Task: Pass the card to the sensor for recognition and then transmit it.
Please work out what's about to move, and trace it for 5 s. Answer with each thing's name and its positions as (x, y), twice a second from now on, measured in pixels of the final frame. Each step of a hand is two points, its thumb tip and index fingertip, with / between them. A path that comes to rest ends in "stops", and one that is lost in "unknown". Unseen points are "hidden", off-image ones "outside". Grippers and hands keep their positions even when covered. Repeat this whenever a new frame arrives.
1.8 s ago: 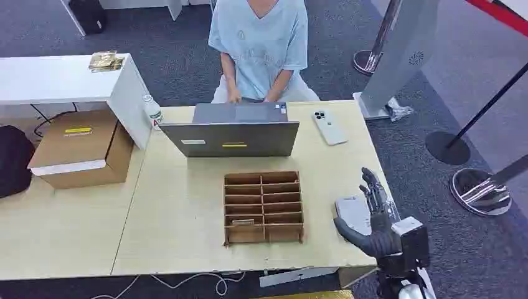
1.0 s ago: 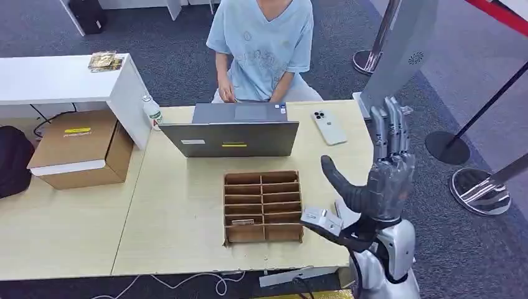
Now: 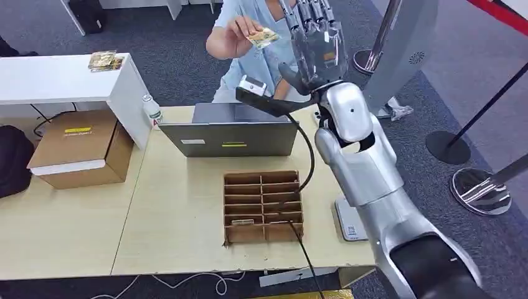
gold printed card: (262, 37) (274, 47) (277, 47) (280, 39) (291, 35) (302, 31) (321, 36) (354, 49) (377, 75) (390, 108) (404, 140)
robot hand: (281, 65)/(280, 0) (281, 59)/(277, 0) (283, 55)/(276, 11) (284, 45)/(279, 28) (296, 42)/(294, 25) (309, 39)/(308, 21) (331, 39)/(334, 24) (362, 50)/(370, 35) (383, 76)/(393, 59) (397, 108)/(405, 92) (410, 141)/(417, 124)
human hand on the left: (252, 35)/(262, 29) (261, 45)/(273, 38) (266, 45)/(277, 37) (278, 51)/(276, 31) (268, 72)/(266, 62) (259, 93)/(257, 94) (255, 102)/(253, 107) stops

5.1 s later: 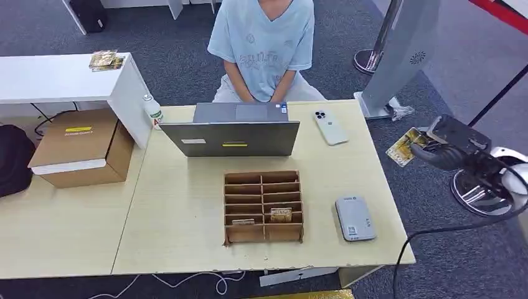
gold printed card: (407, 147) (396, 166) (385, 186) (373, 199) (361, 205) (346, 208) (341, 206) (344, 204) (358, 207) stops
robot hand: (412, 147)/(420, 131) (401, 166)/(408, 150) (390, 185)/(396, 170) (378, 198)/(385, 183) (364, 203)/(370, 189) (349, 207)/(355, 192) (343, 204)/(349, 191) (346, 202)/(352, 189) (361, 205)/(366, 191) stops

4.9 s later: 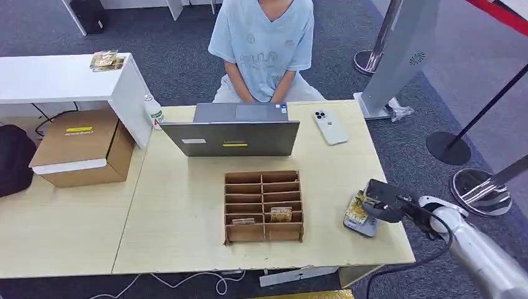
gold printed card: (359, 208) (356, 209) (358, 206) (363, 206) (365, 206) (362, 189) (350, 149) (318, 81) (275, 47) (277, 53) (279, 57)
robot hand: (362, 206)/(368, 192) (361, 207)/(366, 192) (361, 204)/(367, 191) (365, 203)/(369, 192) (369, 204)/(370, 192) (366, 187)/(369, 174) (356, 149)/(359, 134) (325, 83)/(327, 65) (277, 50)/(274, 30) (278, 55)/(275, 36) (281, 58)/(277, 38)
human hand on the right: outside outside outside outside outside outside outside outside (268, 80)/(264, 86) (272, 72)/(267, 79) (276, 66)/(270, 72)

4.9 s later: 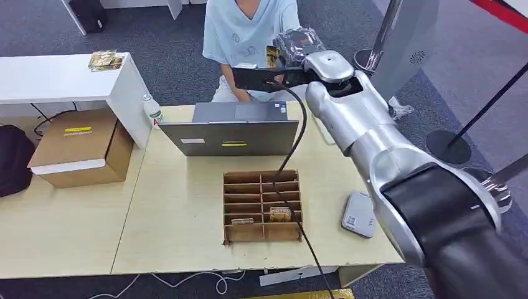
gold printed card: (278, 57) (285, 57) (292, 56) (290, 52) (276, 46) hidden hidden hidden hidden hidden hidden
robot hand: (280, 59)/(276, 41) (285, 52)/(282, 24) (292, 41)/(295, 7) (305, 24)/(326, 0) (317, 35)/(356, 9) (345, 93)/(380, 57) (372, 152)/(404, 104) (389, 199)/(417, 145) (367, 203)/(384, 161) (345, 207)/(351, 177) (325, 210)/(322, 189)
human hand on the right: (275, 66)/(269, 73) (282, 65)/(276, 71) (289, 63)/(283, 69) (288, 54)/(279, 55) (276, 41)/(266, 35) outside outside outside outside outside outside

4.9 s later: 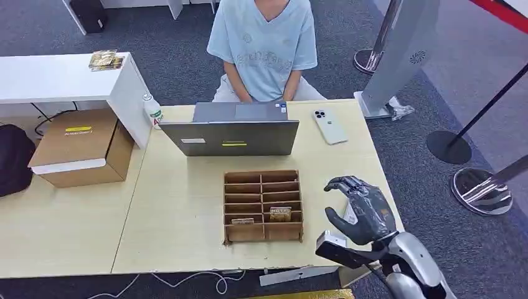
robot hand: (328, 210)/(325, 189) (314, 209)/(310, 188) (301, 209)/(295, 187) (295, 210)/(290, 189) (293, 212)/(288, 197) (290, 215)/(284, 200) (288, 217)/(284, 204) (286, 219)/(282, 206) (282, 219)/(278, 205) (280, 221)/(275, 205) (278, 218)/(273, 208)

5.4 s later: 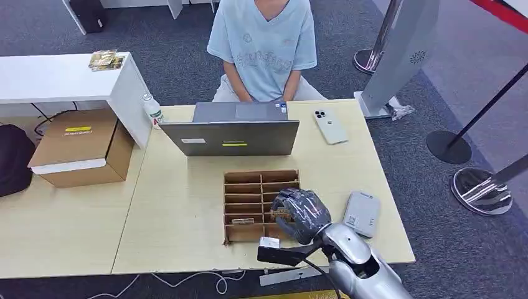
robot hand: (277, 219)/(273, 208) (277, 218)/(272, 208) (275, 215)/(271, 204) (274, 215)/(269, 198) (272, 213)/(270, 205) (272, 213)/(269, 204) (272, 214)/(268, 204) (273, 214)/(269, 204) (276, 214)/(273, 205) (279, 213)/(276, 204) (281, 214)/(278, 205)

